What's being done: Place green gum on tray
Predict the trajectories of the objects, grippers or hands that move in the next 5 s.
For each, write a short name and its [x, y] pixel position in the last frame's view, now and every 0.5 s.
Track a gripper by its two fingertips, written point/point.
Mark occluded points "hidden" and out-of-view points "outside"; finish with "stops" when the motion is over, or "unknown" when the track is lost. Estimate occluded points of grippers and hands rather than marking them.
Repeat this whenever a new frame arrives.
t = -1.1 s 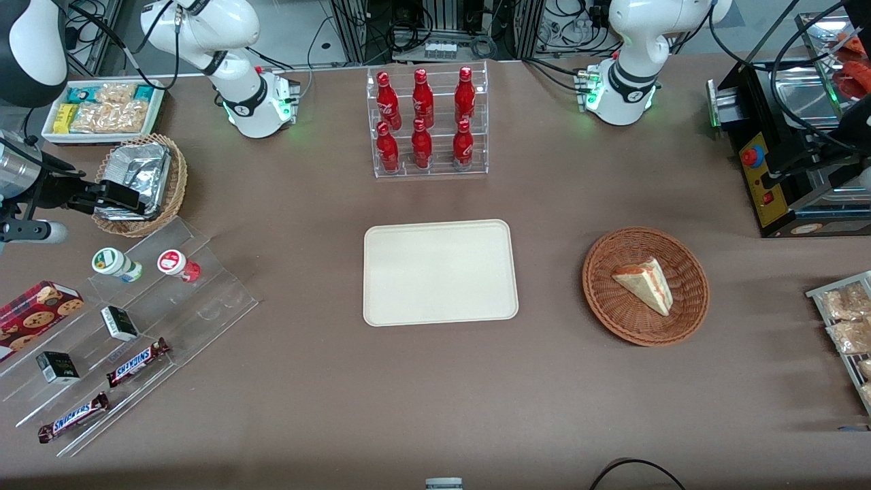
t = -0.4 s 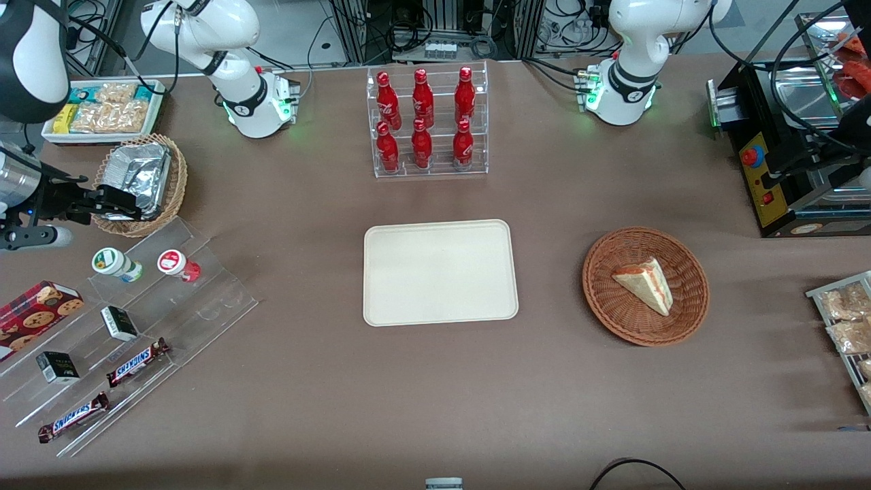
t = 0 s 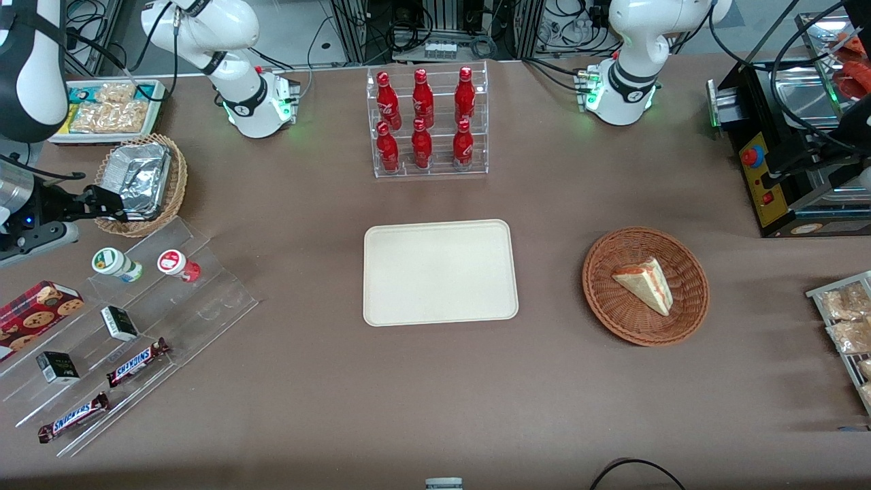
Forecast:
green and white gum bottle: [117, 264] [117, 264] [117, 264] [117, 264] [117, 264] [117, 264] [122, 262] [128, 261] [175, 257] [265, 250] hidden
gripper: [78, 237]/[124, 219] [63, 263]/[104, 233] [68, 270]/[107, 241] [80, 273]/[118, 246] [89, 277]/[126, 250] [101, 274]/[124, 257] [94, 271]/[116, 253] [97, 271]/[121, 252] [151, 262]/[176, 246] [245, 250]/[270, 239] [339, 251]/[363, 245]

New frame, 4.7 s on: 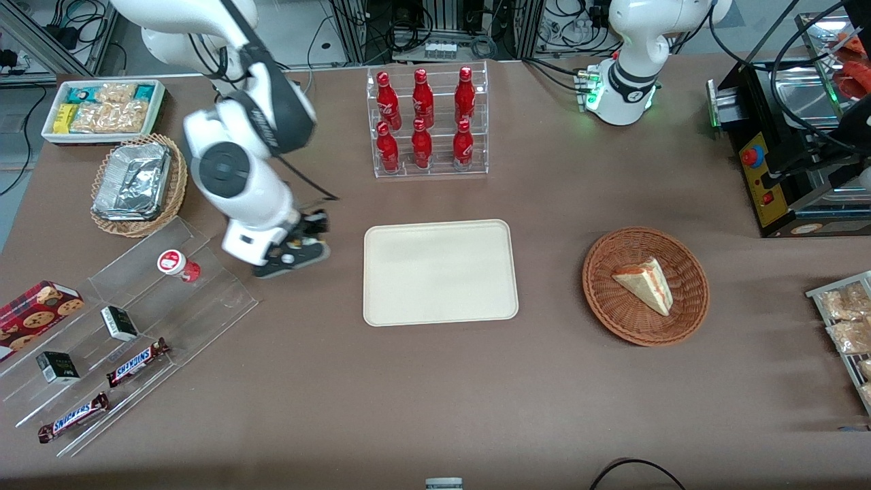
green and white gum bottle: [310, 248] hidden hidden hidden hidden hidden hidden [431, 270] stops
gripper: [292, 246]/[317, 237] [370, 257]/[394, 253] [416, 257]/[439, 255] [422, 266]/[445, 264] [420, 270]/[444, 268] [416, 271]/[452, 267] [414, 271]/[450, 267] [387, 259]/[426, 255] [332, 255]/[375, 248] [233, 279]/[279, 271] [153, 265]/[201, 261]

